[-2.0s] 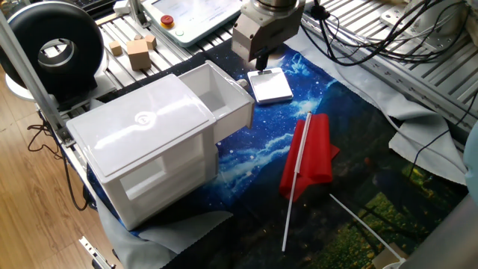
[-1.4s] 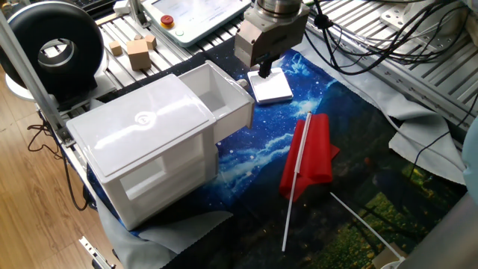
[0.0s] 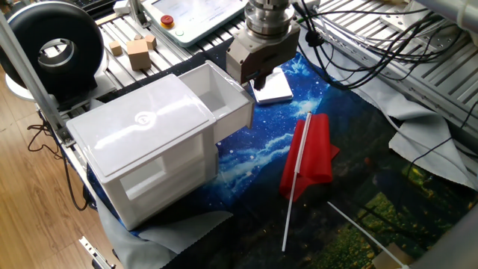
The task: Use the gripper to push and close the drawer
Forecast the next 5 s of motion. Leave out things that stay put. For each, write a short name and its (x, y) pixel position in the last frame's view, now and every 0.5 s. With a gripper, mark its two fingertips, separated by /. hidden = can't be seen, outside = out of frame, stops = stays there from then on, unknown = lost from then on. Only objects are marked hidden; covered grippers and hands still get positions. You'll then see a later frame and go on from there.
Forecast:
white plastic drawer: (193, 115) (193, 115) (193, 116) (193, 116) (192, 116) (192, 116) (190, 117) (189, 117) (187, 118) (185, 120) (180, 123)
gripper: (259, 88)/(262, 86) (254, 90)/(257, 89) (251, 92)/(253, 91) (249, 92)/(251, 91) (248, 92)/(250, 90) (247, 92)/(249, 91) (245, 93)/(247, 92) (244, 93)/(246, 91) (242, 93)/(245, 92) (240, 97)/(242, 95) (236, 100)/(239, 98)

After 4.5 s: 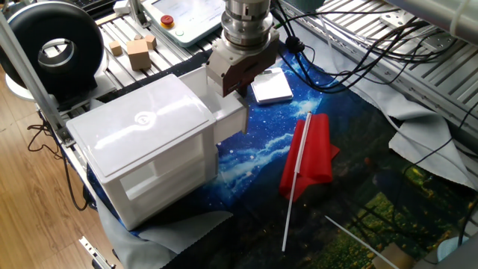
white plastic drawer: (185, 120) (180, 123) (174, 126) (168, 129) (162, 133) (158, 136) stops
gripper: (240, 96)/(243, 94) (237, 99)/(240, 98) (233, 102)/(235, 101) (228, 105)/(231, 103) (221, 106)/(224, 105) (217, 108)/(219, 107) (214, 110)/(217, 109) (213, 111)/(216, 110) (212, 112)/(215, 111) (212, 112)/(215, 111) (219, 107)/(221, 105)

